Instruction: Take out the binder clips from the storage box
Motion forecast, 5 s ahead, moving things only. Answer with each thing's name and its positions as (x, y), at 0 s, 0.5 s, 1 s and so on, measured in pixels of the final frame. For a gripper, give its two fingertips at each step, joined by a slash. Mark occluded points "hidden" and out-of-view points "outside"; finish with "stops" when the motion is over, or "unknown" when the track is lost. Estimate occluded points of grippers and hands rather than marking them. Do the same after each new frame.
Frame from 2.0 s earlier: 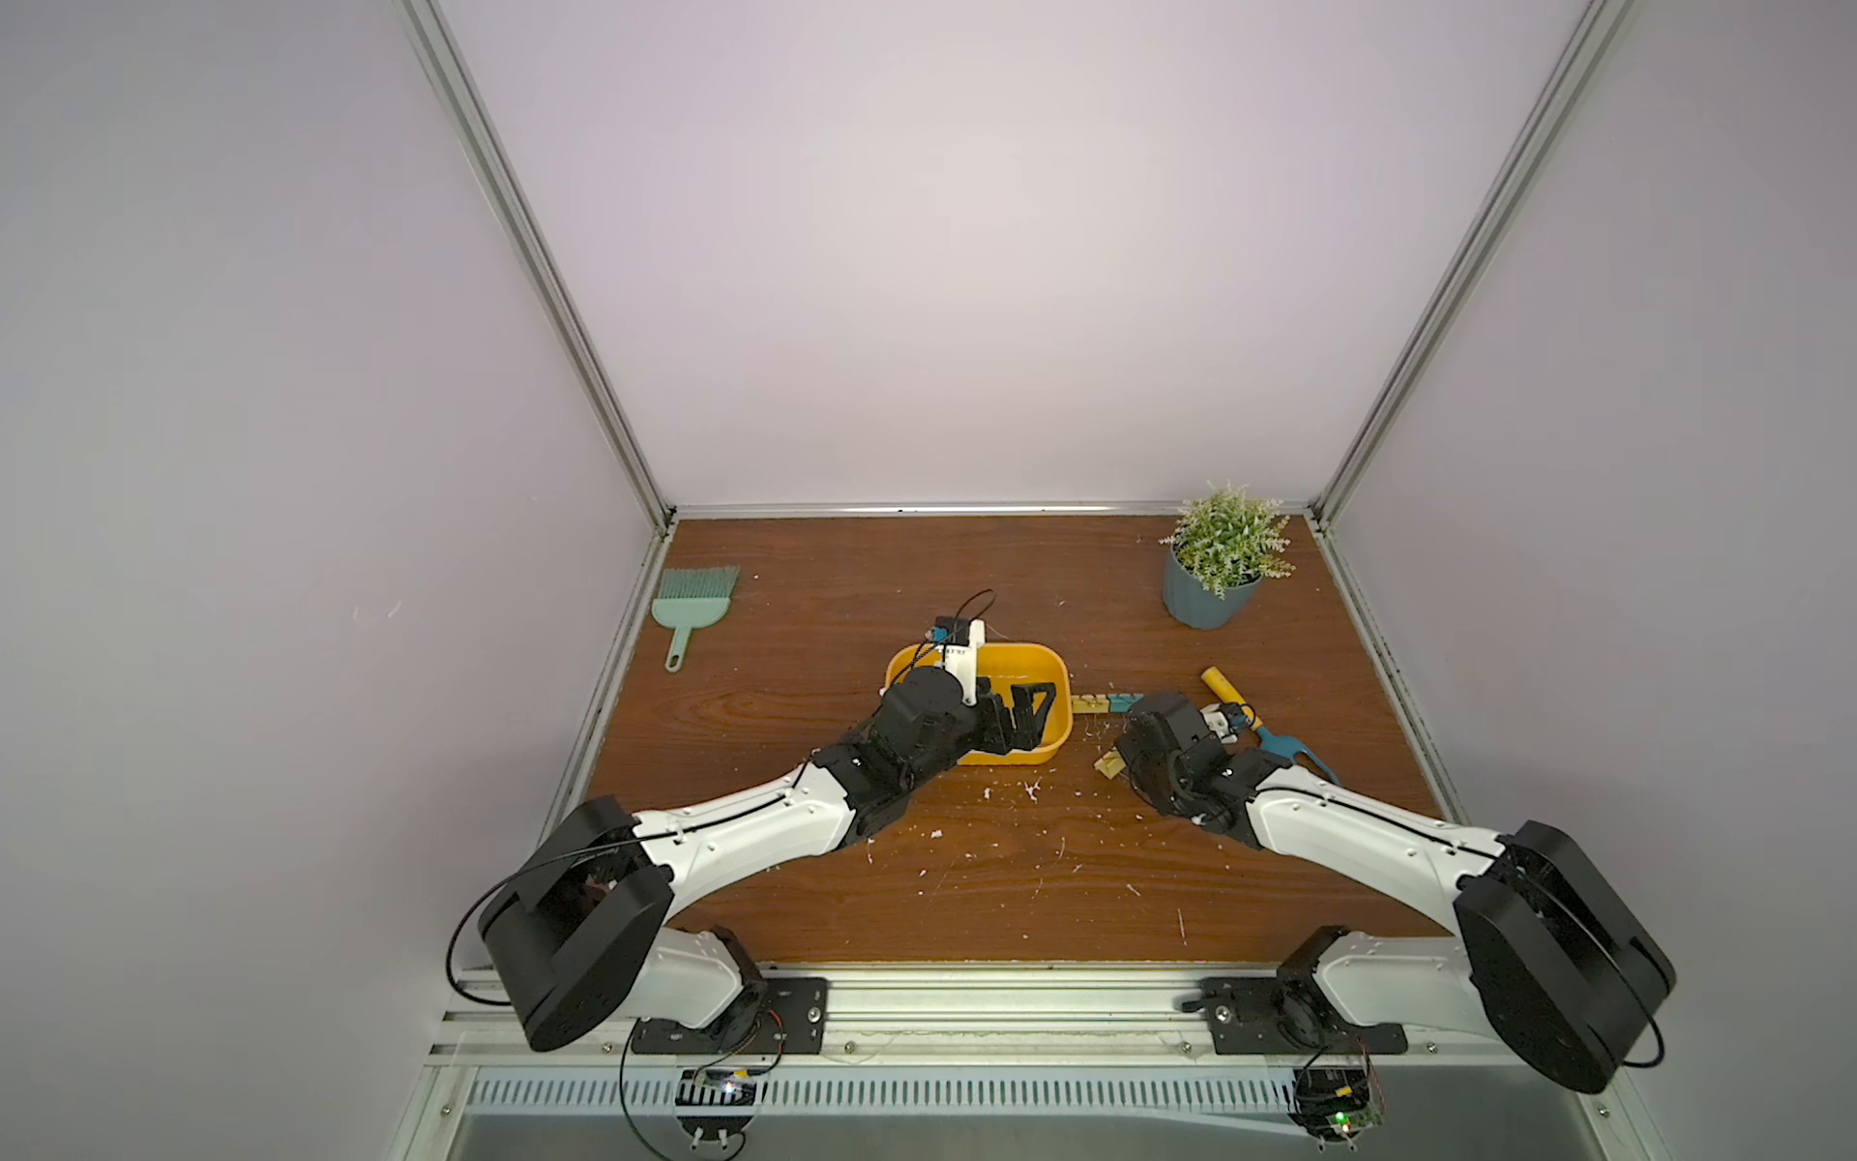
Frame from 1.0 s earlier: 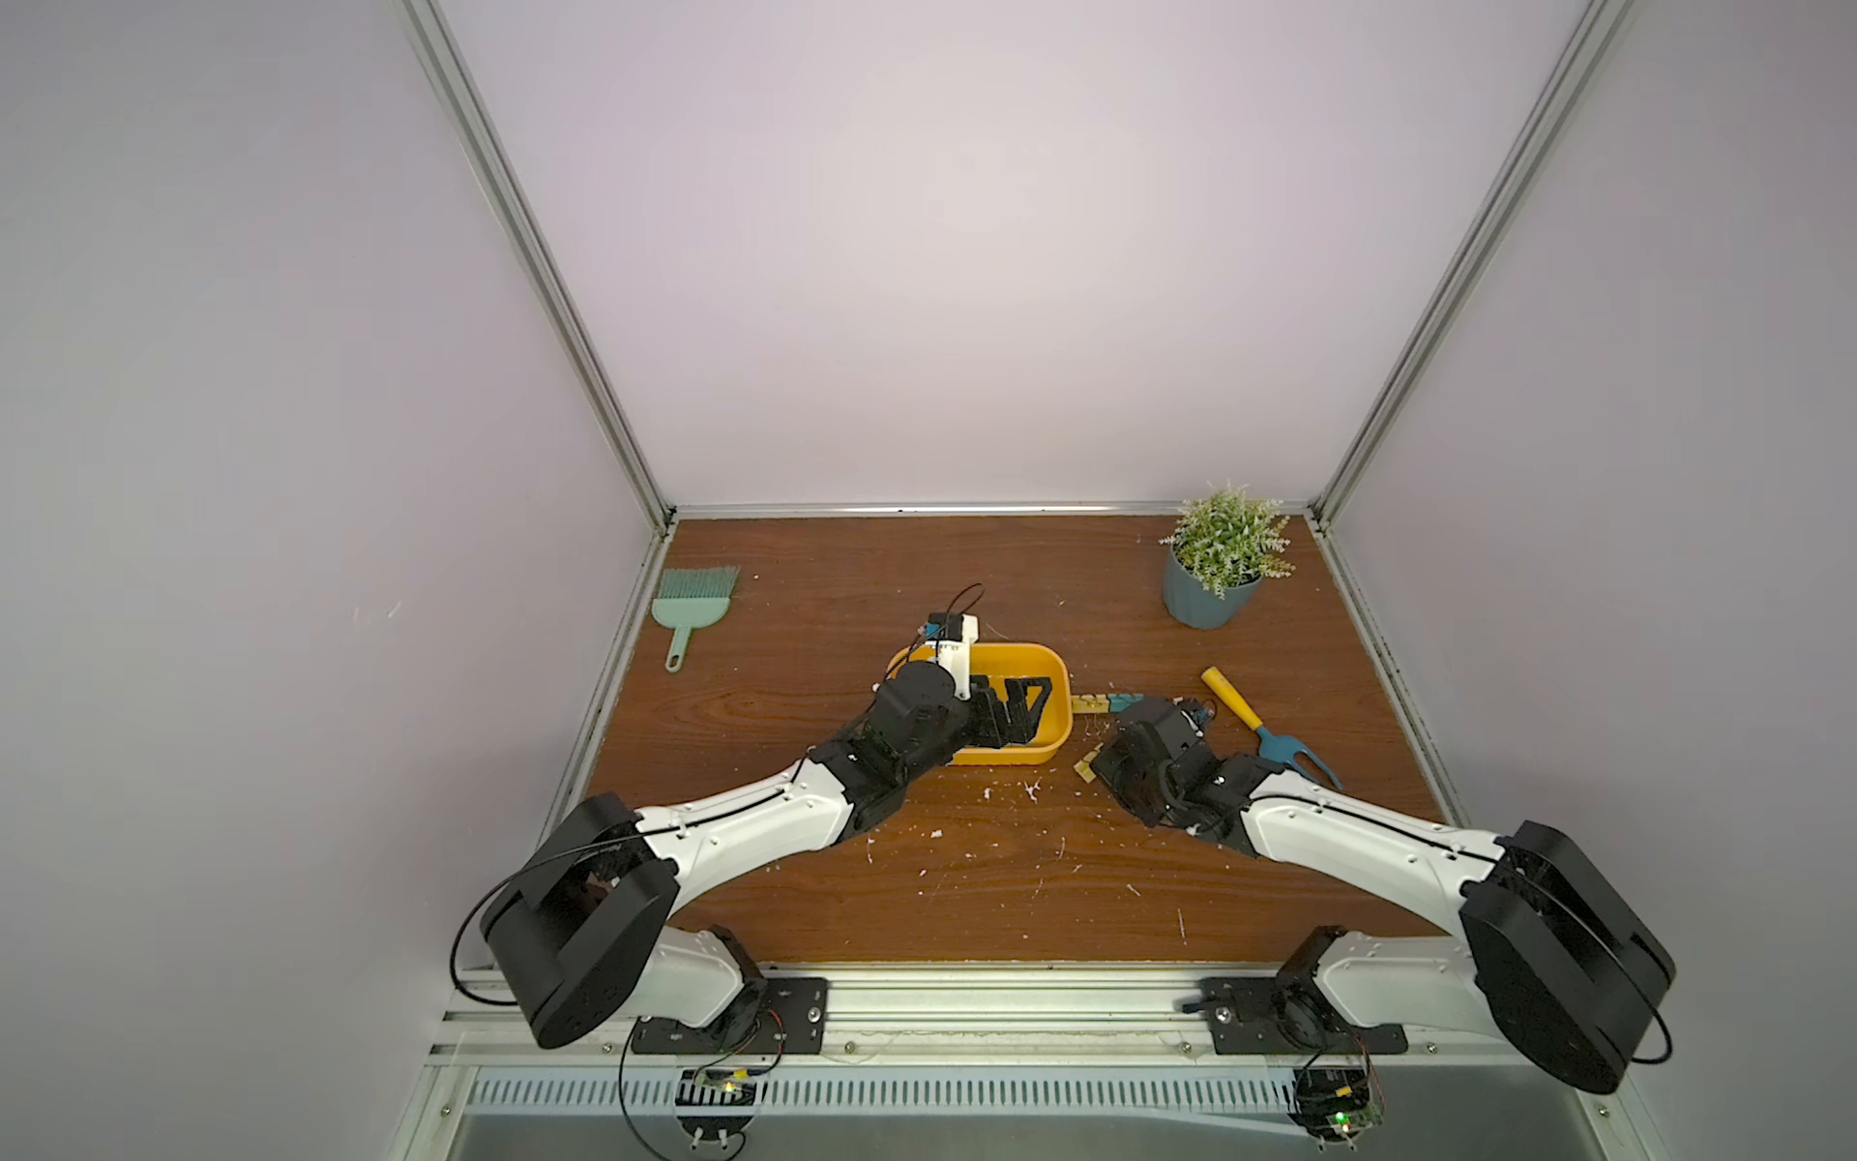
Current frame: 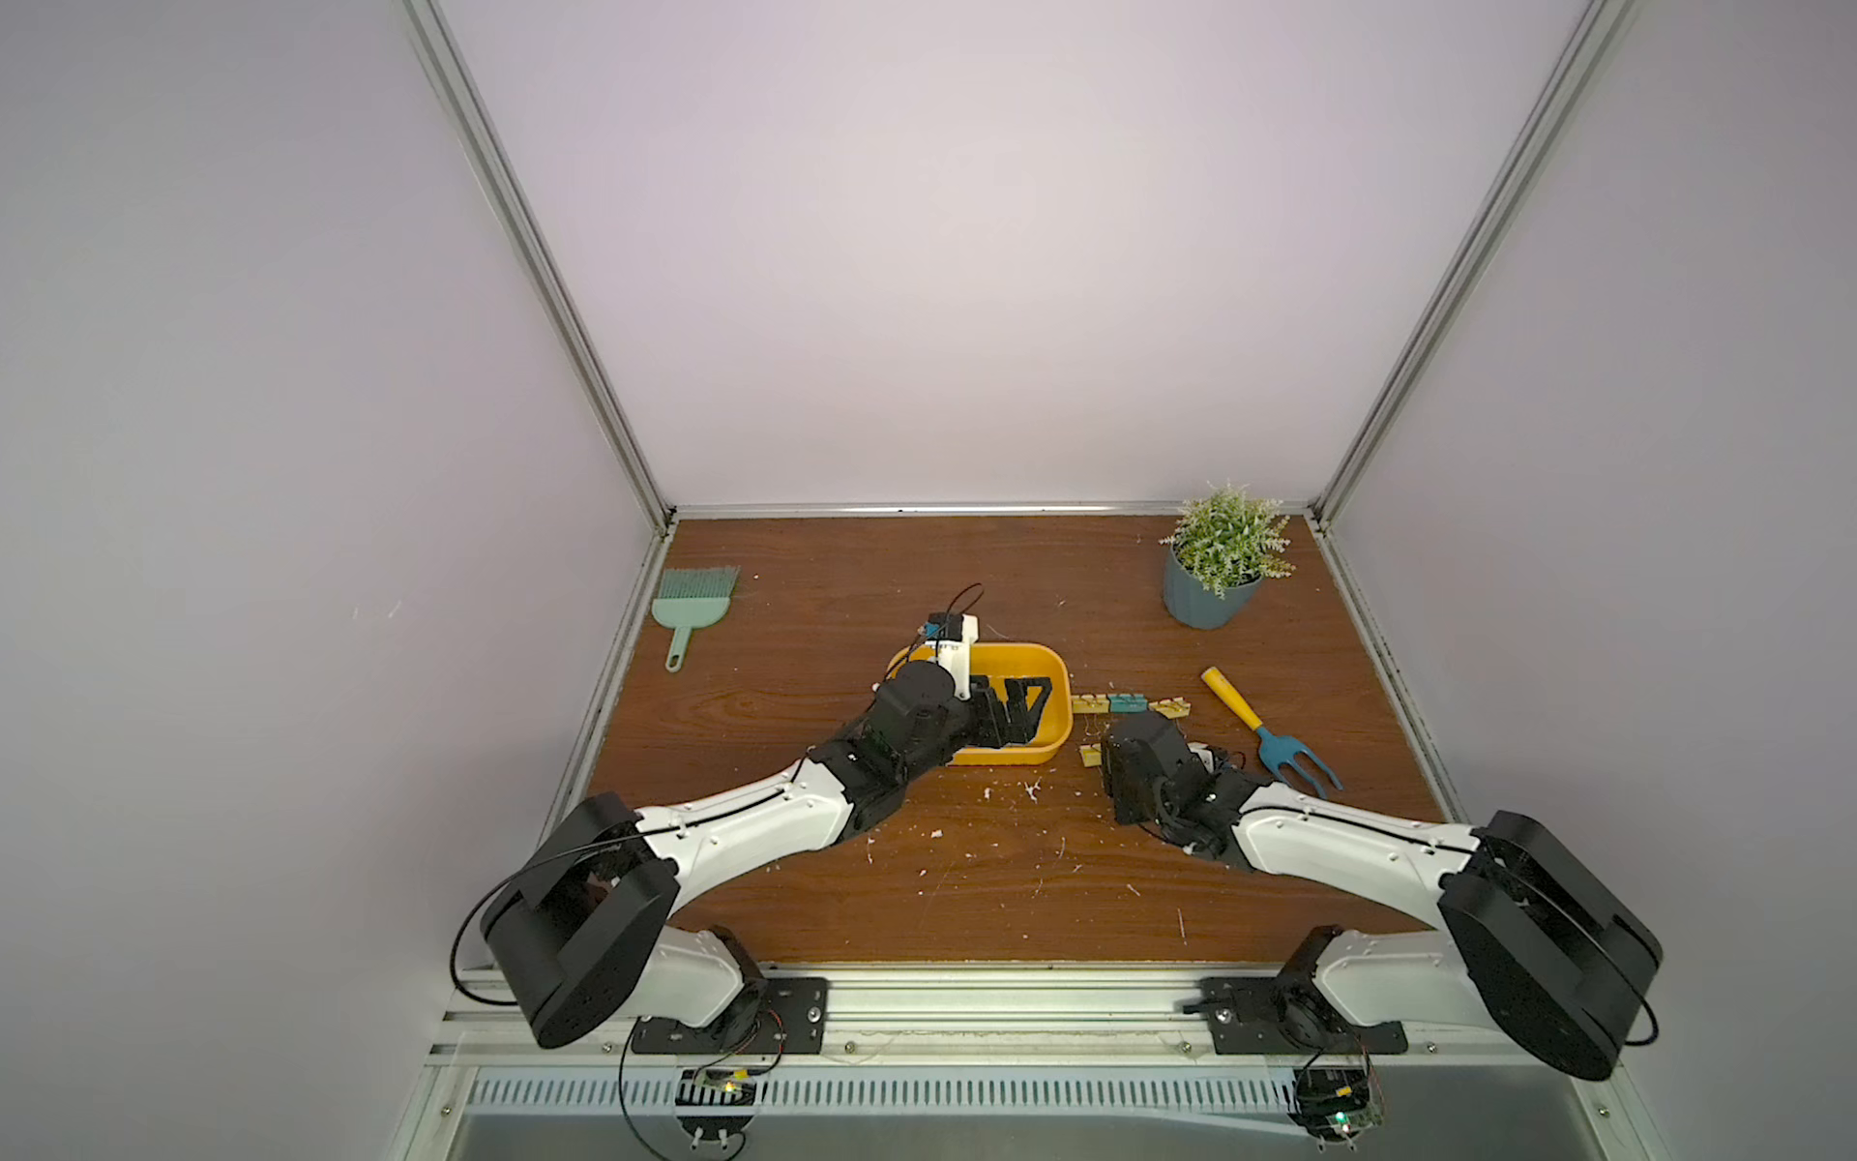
yellow binder clip: hidden hidden hidden (1004, 734) (1004, 734) (1004, 734) (1004, 734) (1035, 690) (1104, 685) (1167, 737) (1157, 760)
left gripper: (1050, 682)/(1033, 734) (1043, 685)/(1027, 737) (1033, 688)/(1019, 740) (989, 688)/(980, 741) (981, 696)/(972, 749) (983, 694)/(975, 746) (986, 691)/(978, 743) (997, 685)/(988, 740) (1030, 677)/(1016, 729) (1090, 695)/(1069, 747) (1108, 715)/(1085, 764)
right gripper: (1103, 746)/(1105, 766) (1098, 738)/(1100, 766) (1089, 728)/(1090, 764) (1020, 688)/(1029, 729) (1004, 691)/(1016, 729) (999, 696)/(1016, 734) (1004, 711)/(1016, 734) (1034, 679)/(1040, 702) (1112, 690)/(1110, 712) (1175, 737)/(1172, 752) (1170, 749)/(1171, 764)

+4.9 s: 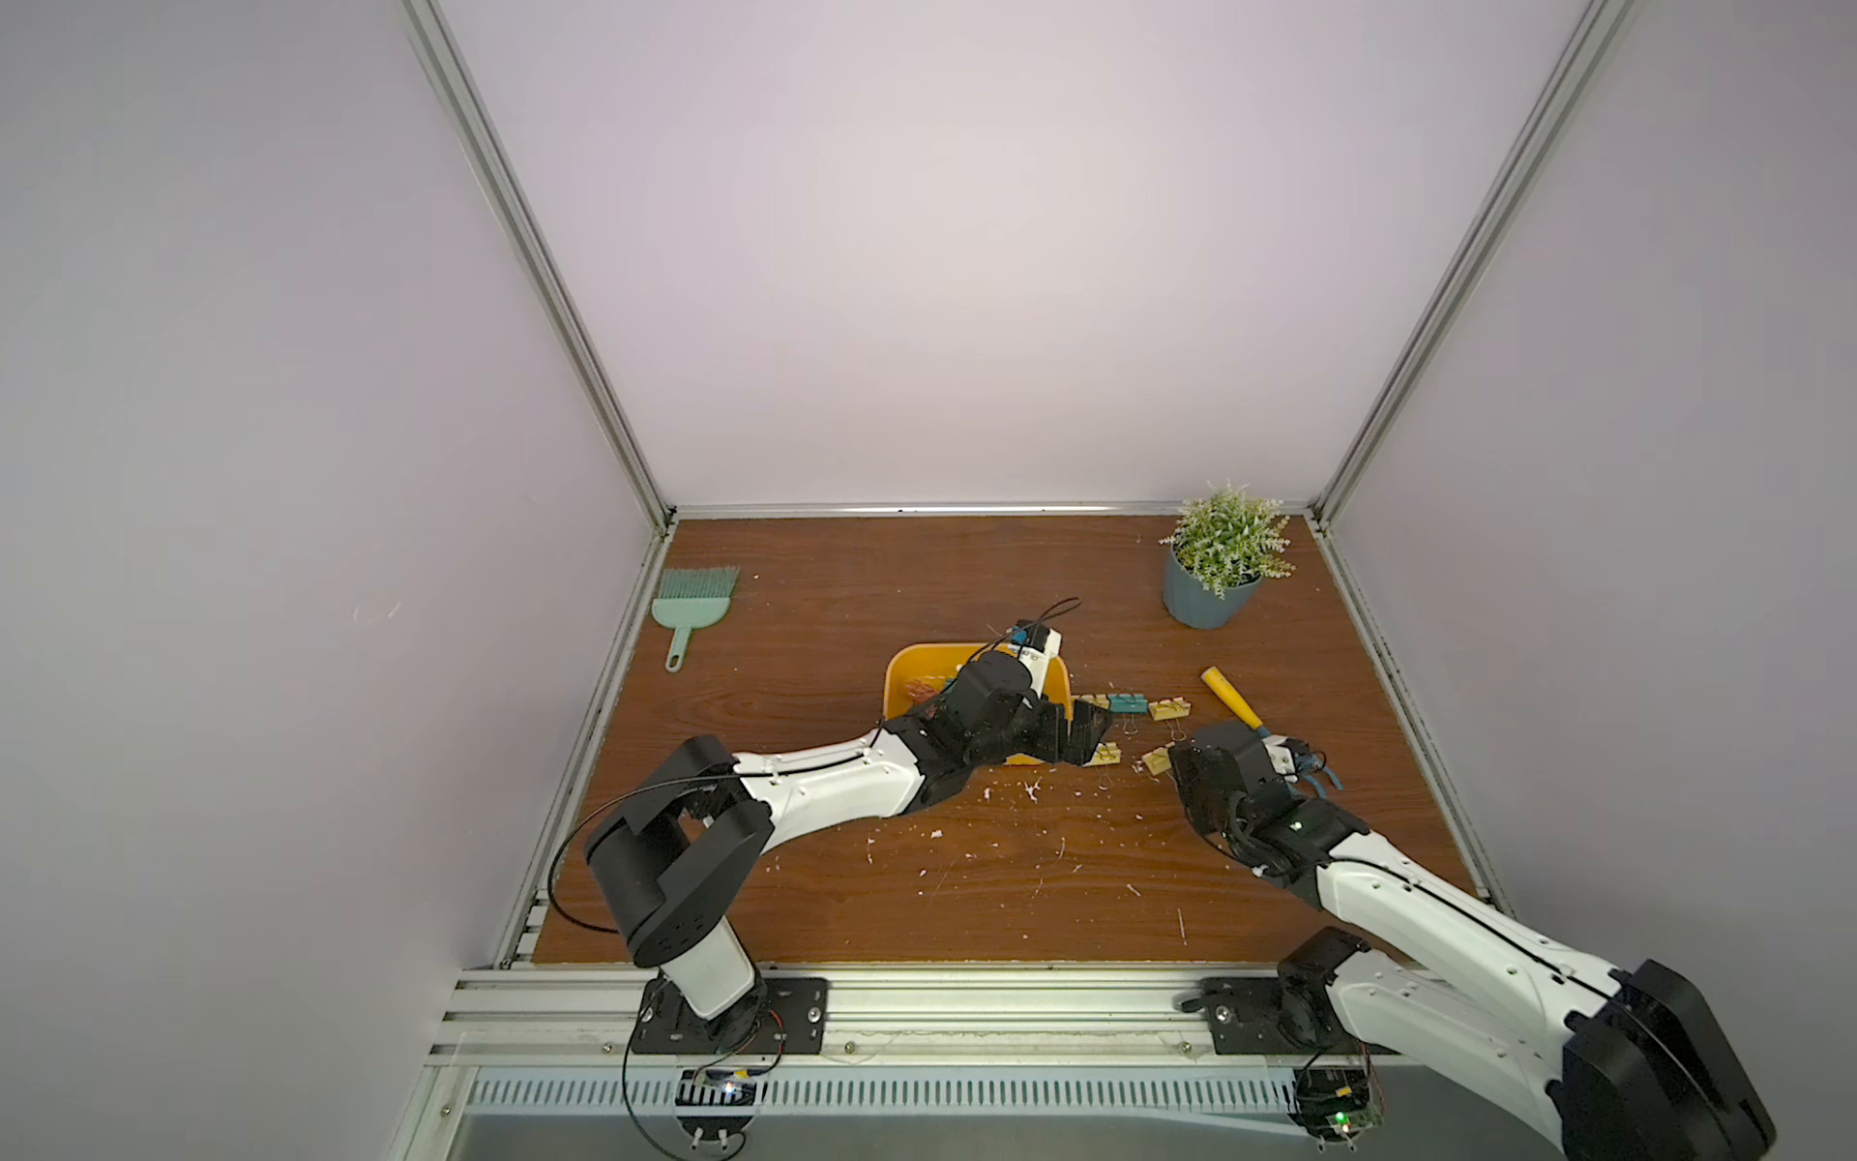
left gripper: (1108, 714)/(1085, 763) (1105, 717)/(1082, 766) (1105, 717)/(1082, 766) (1105, 717)/(1082, 766) (1105, 717)/(1082, 766) (1105, 717)/(1082, 766) (1105, 717)/(1082, 766) (1096, 709)/(1074, 759) (1047, 677)/(1034, 728) (1004, 682)/(995, 723) (1001, 688)/(998, 720)
right gripper: (1172, 749)/(1172, 763) (1164, 752)/(1166, 766) (1149, 746)/(1152, 763) (1146, 746)/(1151, 763) (1144, 745)/(1147, 763) (1135, 740)/(1138, 762) (1137, 737)/(1140, 767) (1141, 733)/(1144, 769) (1137, 719)/(1141, 759) (1050, 685)/(1059, 726) (1045, 688)/(1053, 726)

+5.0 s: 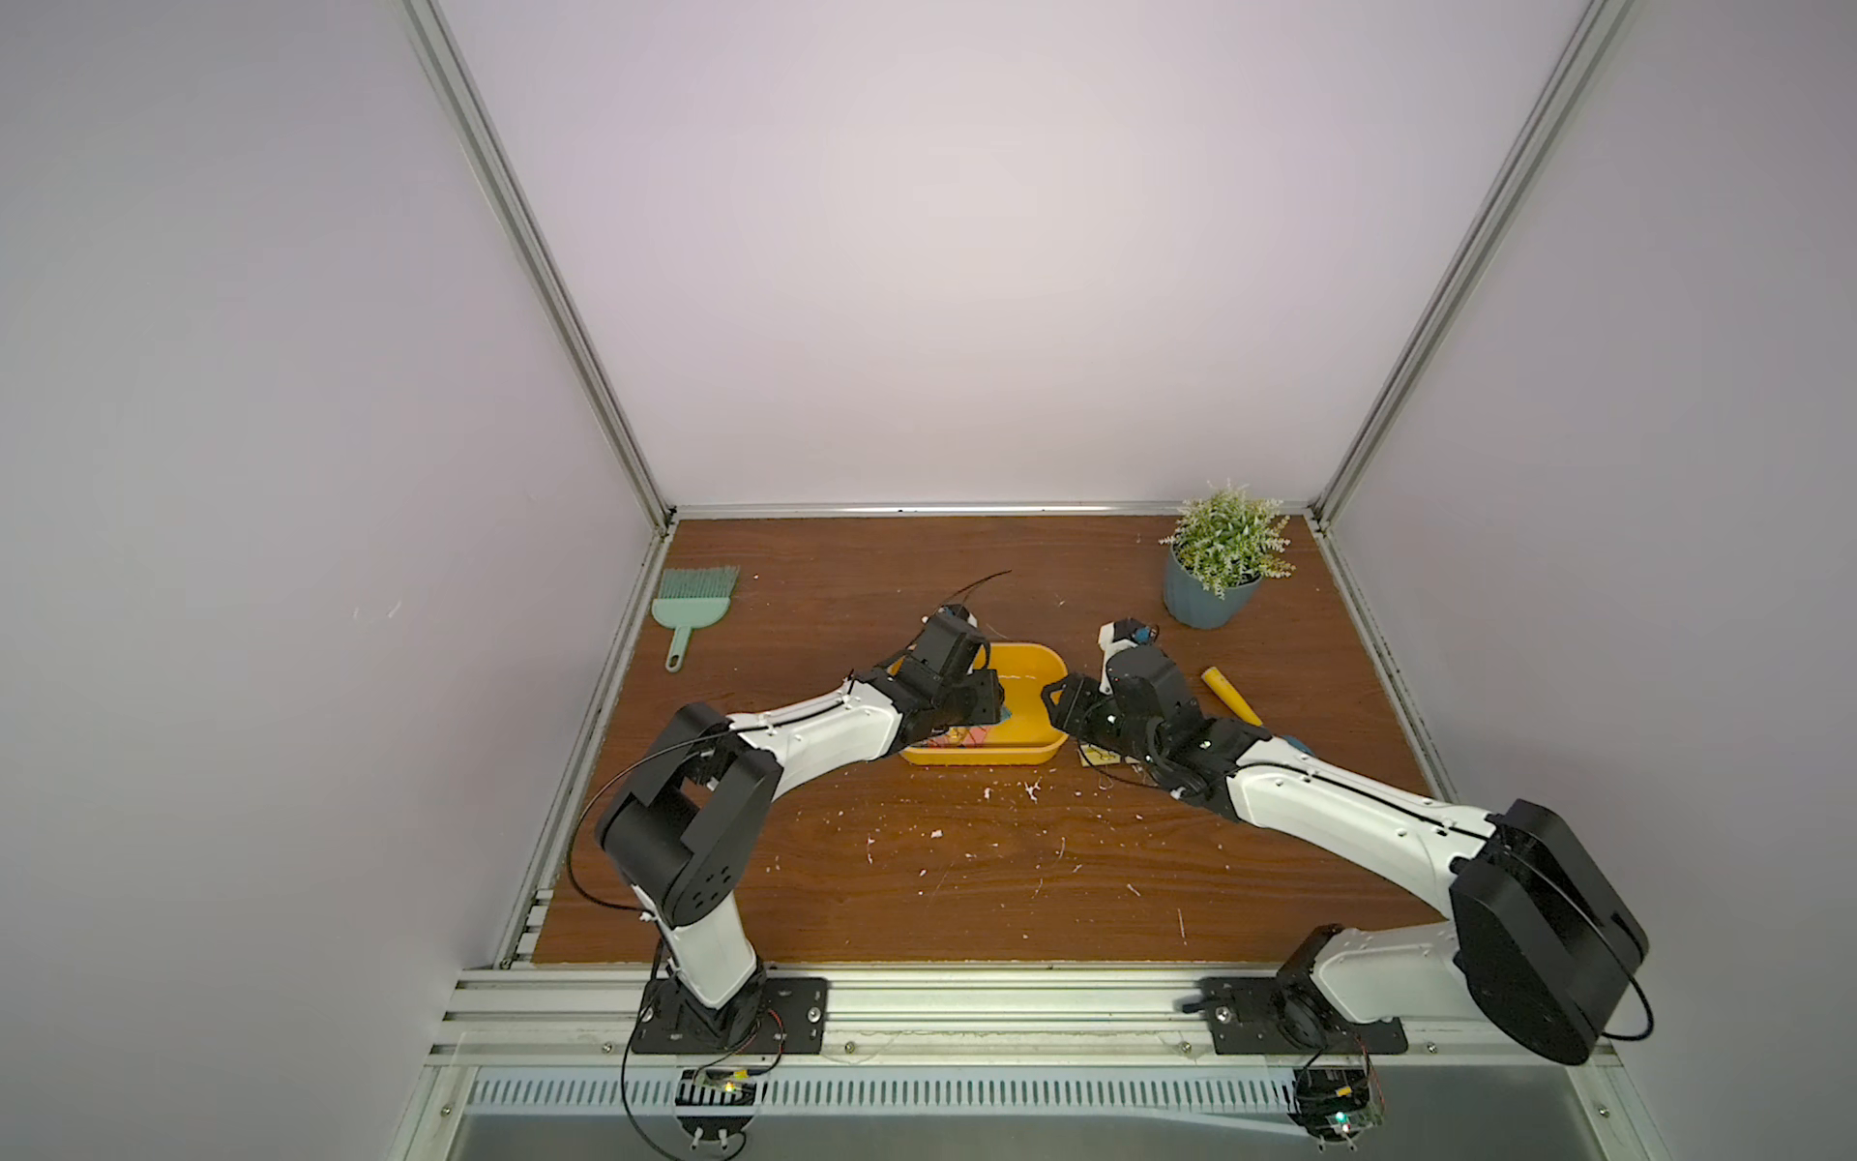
teal binder clip: (995, 708) (995, 708) (1010, 705) (1021, 691) (1033, 668) (910, 638) (789, 691) (778, 727) stops
left gripper: (1001, 688)/(998, 720) (1004, 694)/(1001, 720) (1010, 697)/(1007, 714) (1018, 685)/(1018, 700) (1024, 665)/(1021, 676) (897, 647)/(904, 652) (782, 698)/(790, 704) (775, 725)/(780, 734) (776, 720)/(779, 736) (780, 695)/(786, 729) (780, 626)/(801, 656)
right gripper: (1045, 688)/(1053, 726) (1039, 691)/(1050, 729) (1039, 691)/(1050, 729) (1039, 688)/(1050, 726) (1056, 668)/(1068, 708) (1011, 659)/(1026, 705) (933, 666)/(951, 711) (881, 697)/(902, 734) (880, 697)/(900, 734) (896, 692)/(915, 731) (964, 672)/(977, 714)

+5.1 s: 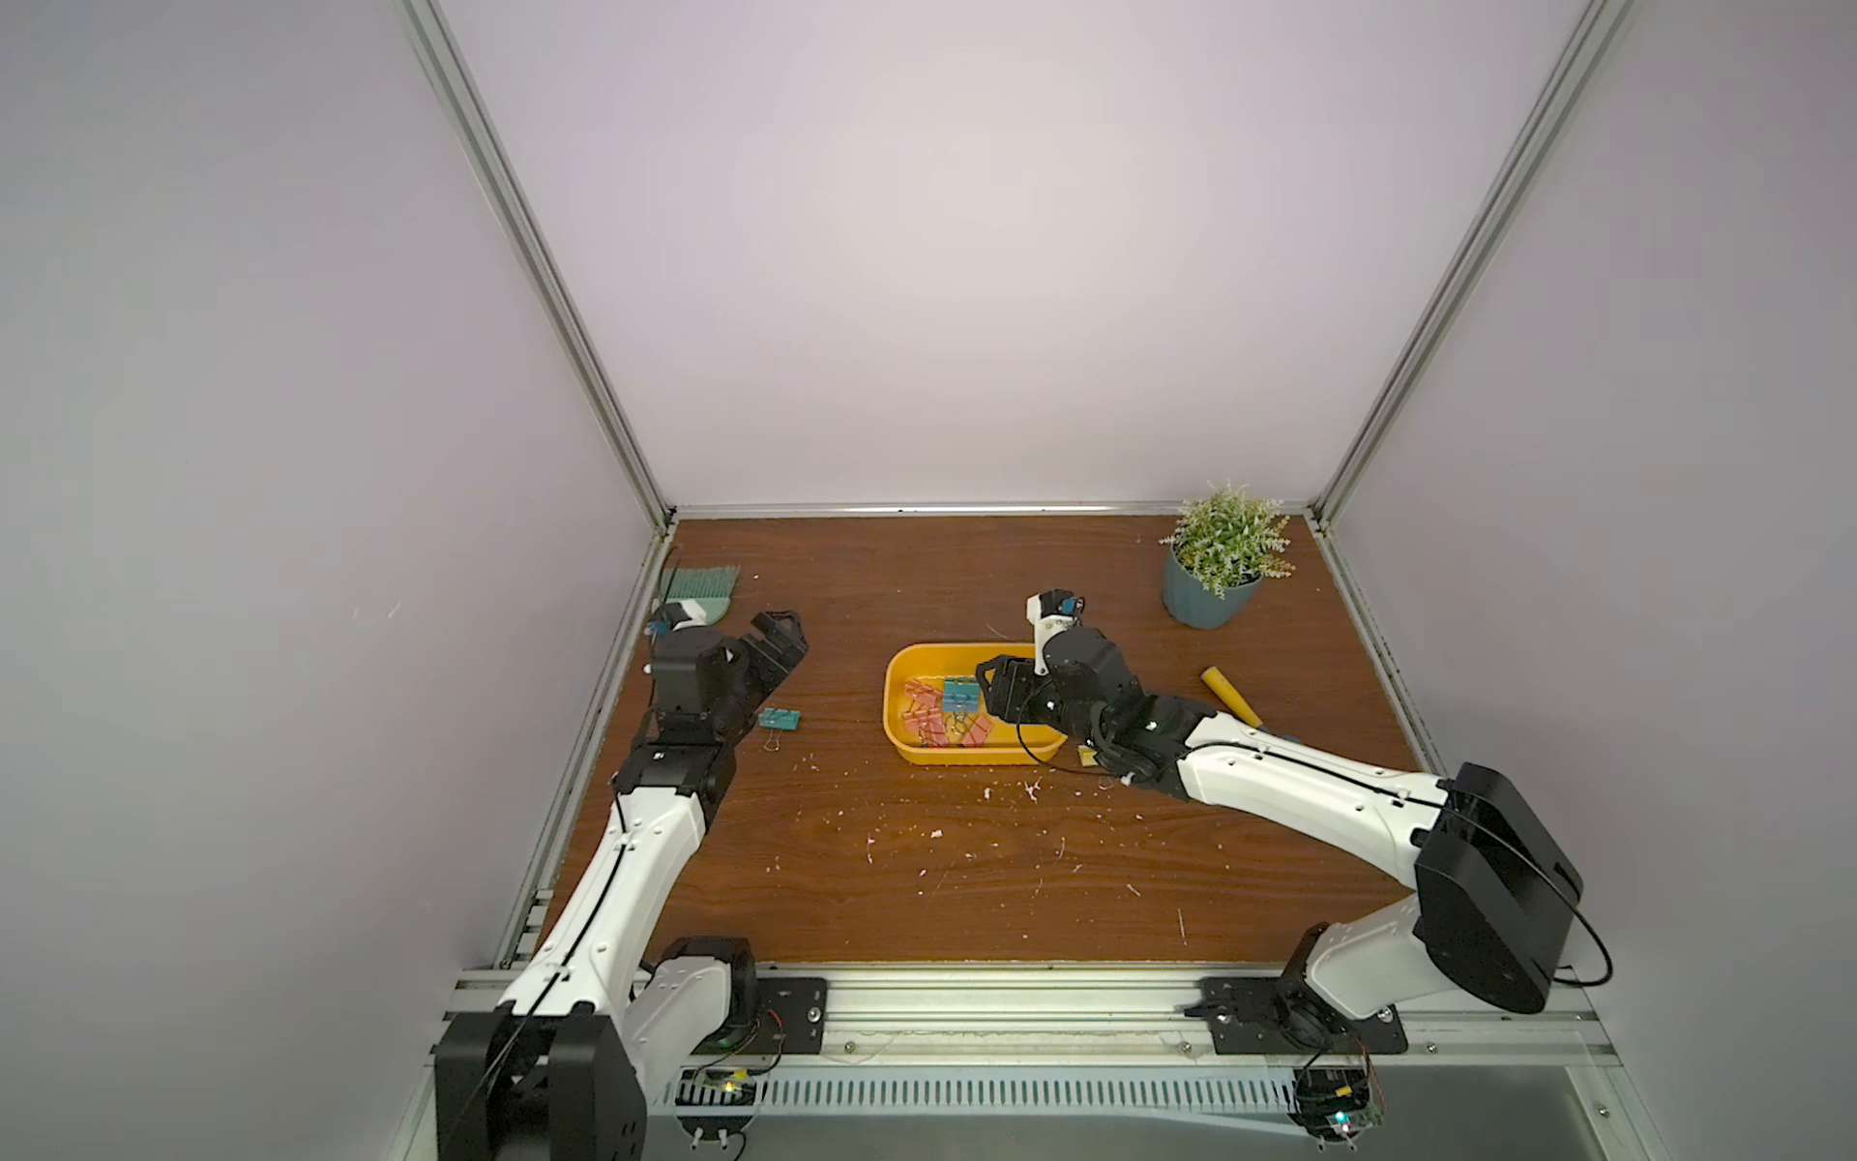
teal binder clip: (960, 691) (960, 691) (960, 691) (963, 691) (966, 691) (966, 689) (972, 682) (995, 670) (1018, 656) (1035, 648) (1024, 625)
blue binder clip: (960, 705) (960, 705) (960, 705) (963, 705) (966, 705) (965, 705) (966, 704) (977, 702) (986, 702) (996, 693) (998, 688)
left gripper: (780, 612)/(804, 641) (935, 631)/(942, 668) (969, 662)/(973, 696) (966, 672)/(969, 701) (966, 674)/(969, 699) (966, 677)/(970, 695) (969, 679)/(975, 690) (985, 674)/(991, 682) (1007, 662)/(1013, 670) (1020, 652)/(1023, 661) (1007, 635)/(1012, 643)
right gripper: (978, 668)/(989, 711) (1005, 672)/(1015, 712) (1016, 677)/(1024, 716) (1010, 678)/(1018, 716) (1002, 677)/(1009, 715) (998, 679)/(1007, 717) (998, 679)/(1007, 717) (1006, 676)/(1013, 715) (1021, 670)/(1027, 711) (1040, 669)/(1044, 713) (1026, 662)/(1035, 709)

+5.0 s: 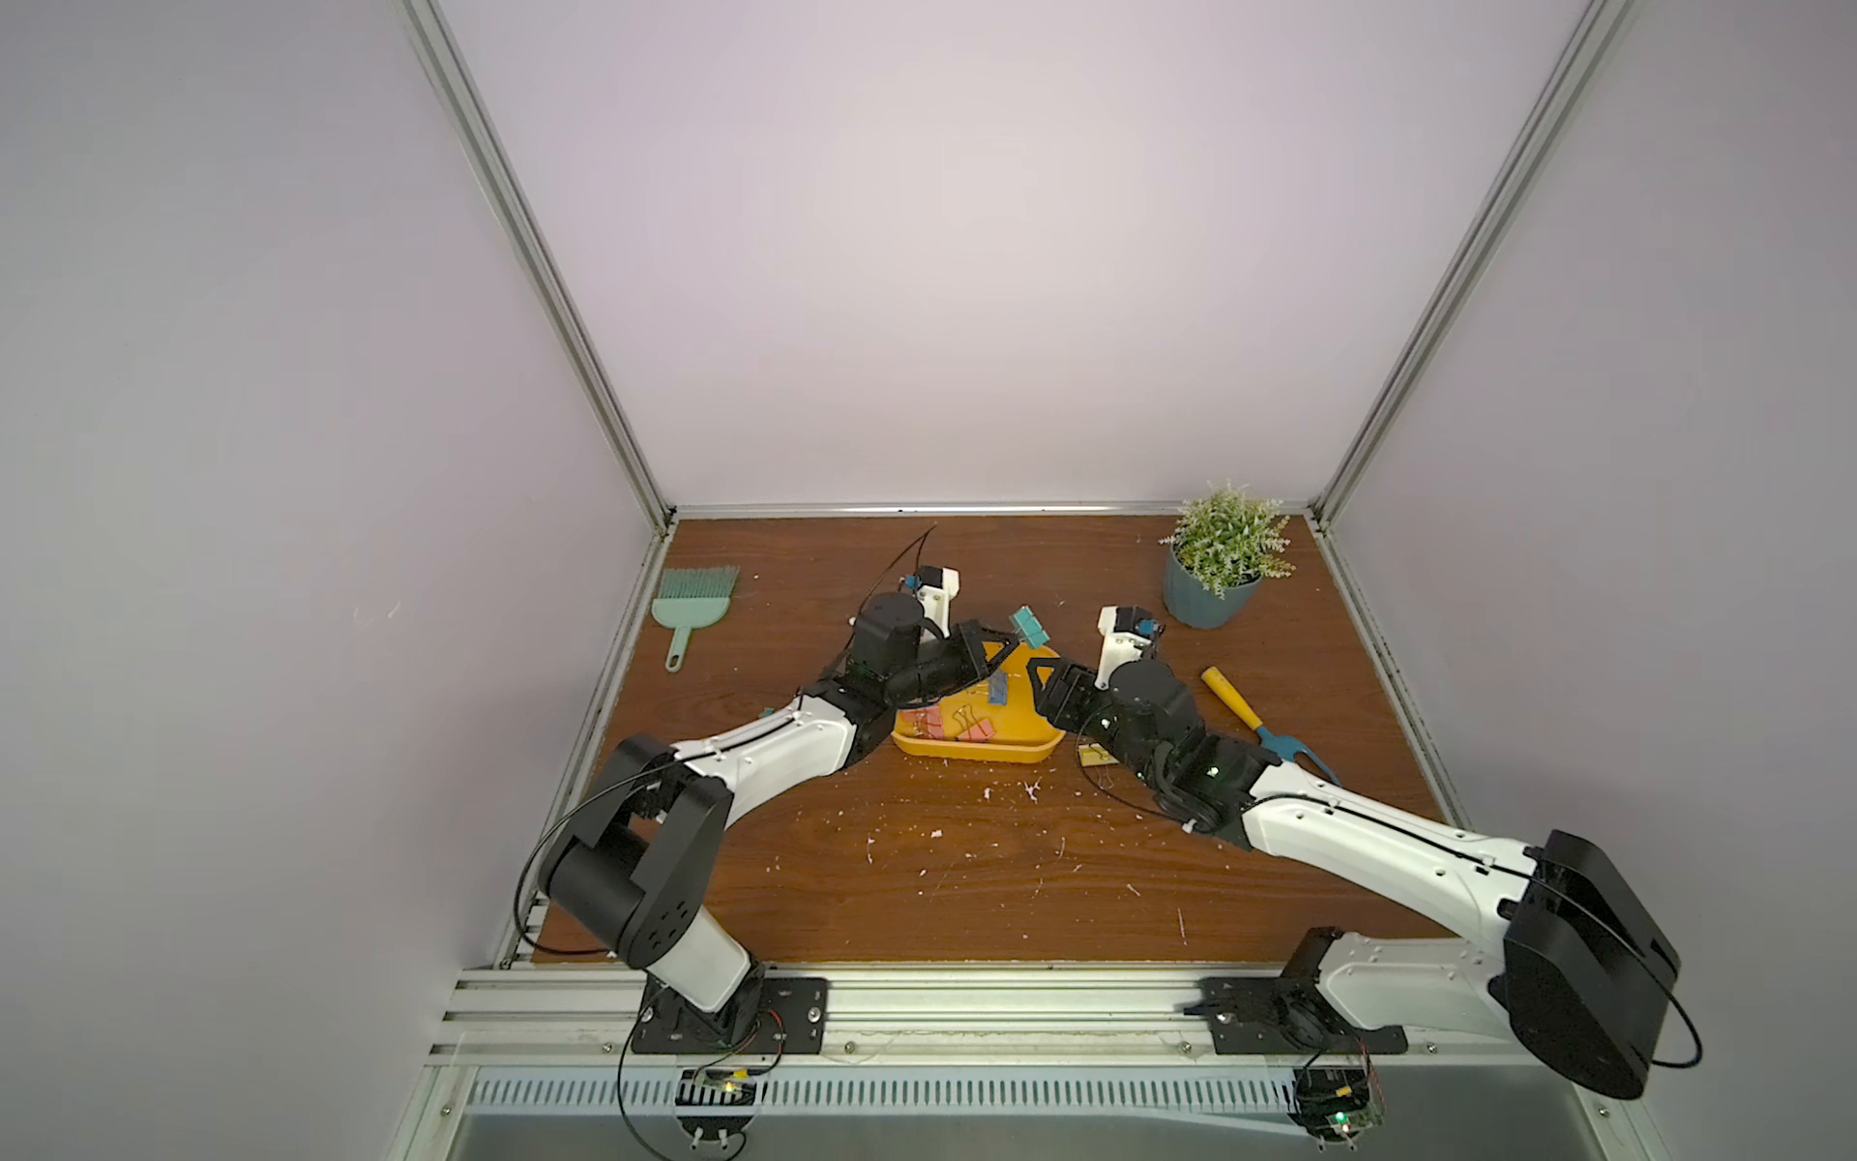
teal binder clip: (1030, 627) (932, 614) (821, 671) (821, 712) (819, 716) (821, 723) (821, 723) (821, 723) hidden hidden (821, 723)
left gripper: (1013, 636)/(1018, 644) (921, 628)/(927, 637) (812, 682)/(821, 690) (812, 717)/(818, 726) (814, 717)/(817, 730) (818, 717)/(821, 734) (809, 694)/(809, 734) (884, 629)/(887, 667) (994, 646)/(996, 686) (1001, 654)/(1001, 691) (999, 660)/(998, 690)
right gripper: (1030, 662)/(1039, 708) (966, 670)/(984, 718) (884, 690)/(910, 732) (859, 720)/(885, 752) (863, 723)/(886, 755) (868, 723)/(891, 755) (885, 708)/(905, 746) (958, 687)/(969, 733) (1016, 682)/(1024, 726) stops

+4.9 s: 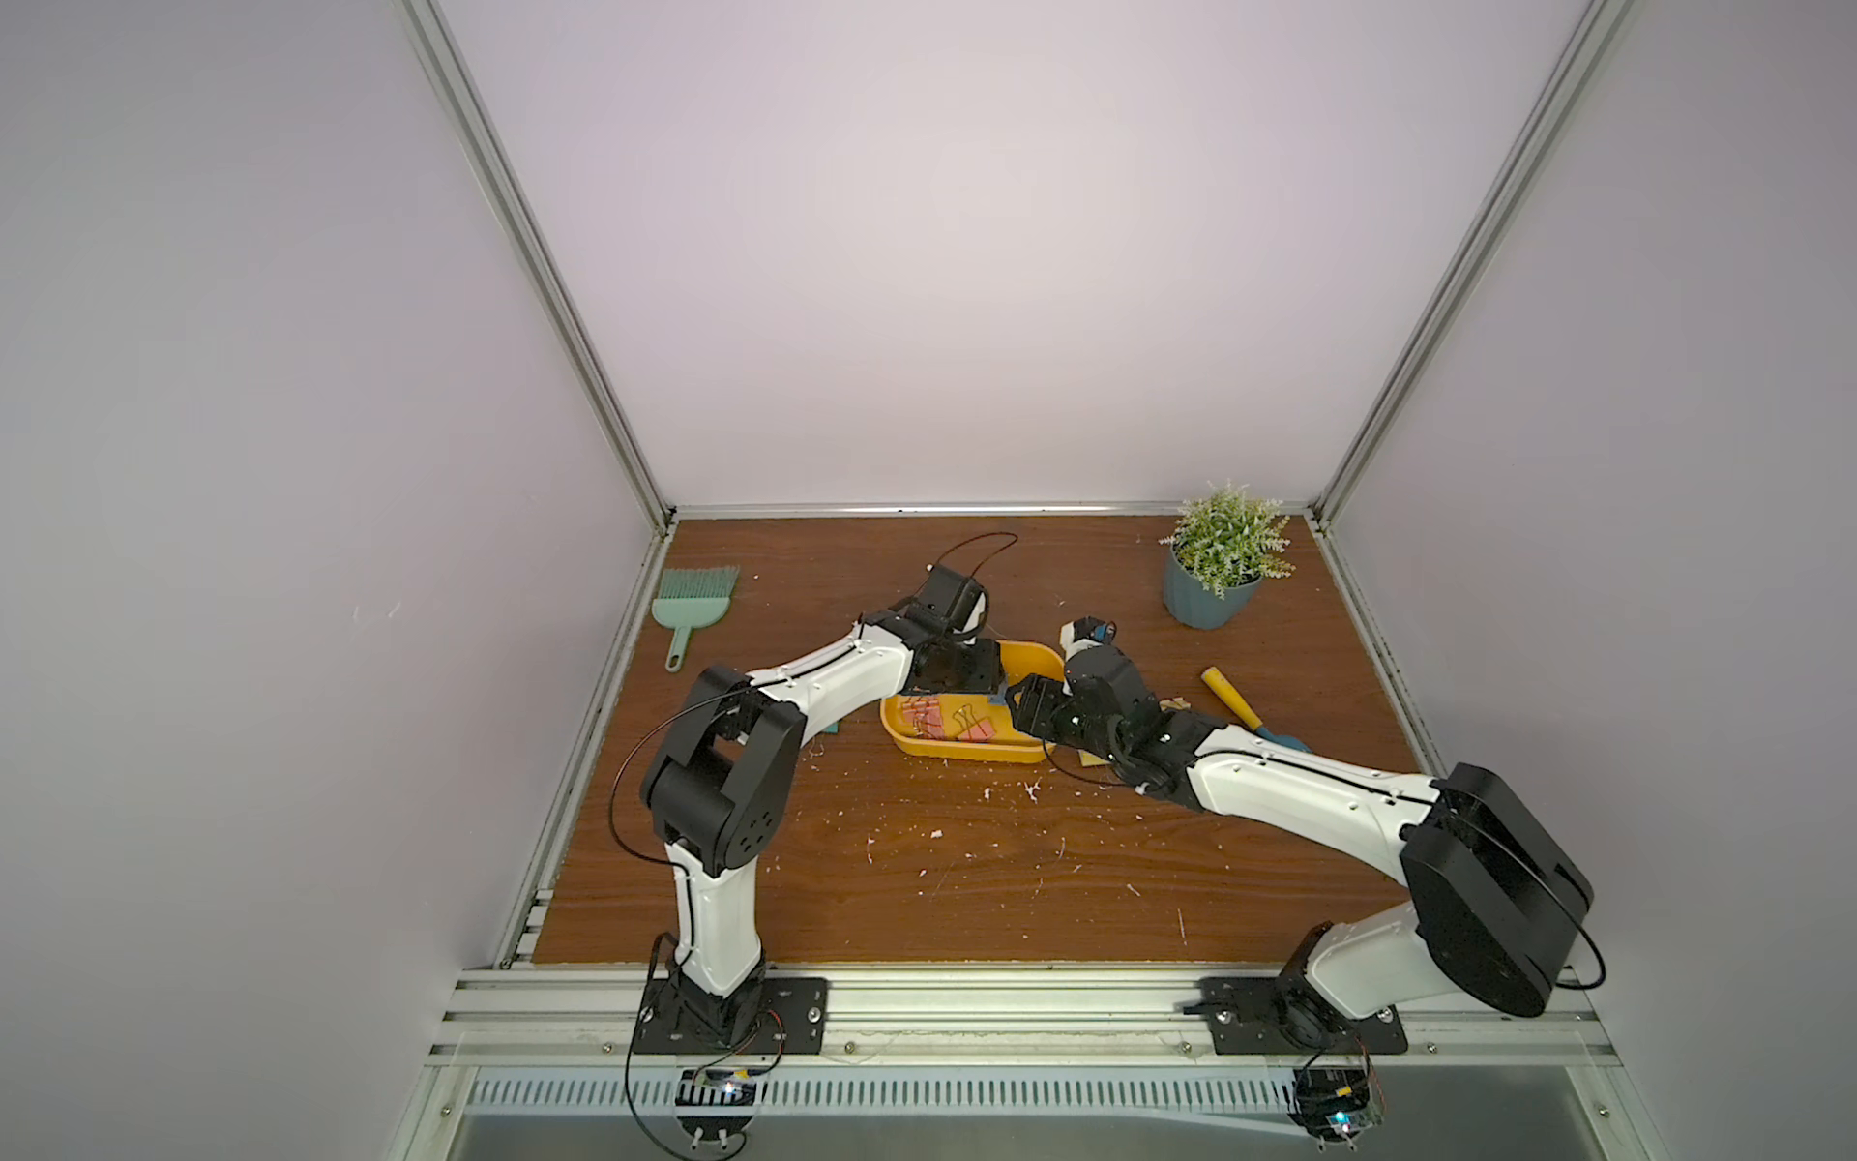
blue binder clip: (998, 688) (998, 688) (999, 687) (998, 671) (933, 644) (847, 670) (851, 712) (859, 726) stops
left gripper: (998, 659)/(998, 691) (1001, 665)/(998, 688) (1007, 667)/(1001, 682) (993, 656)/(991, 670) (918, 639)/(919, 650) (827, 673)/(833, 682) (834, 709)/(837, 721) (850, 720)/(850, 731) stops
right gripper: (1010, 688)/(1016, 729) (1010, 688)/(1016, 729) (1010, 687)/(1016, 728) (1018, 675)/(1028, 716) (1008, 670)/(1020, 714) (959, 682)/(971, 726) stops

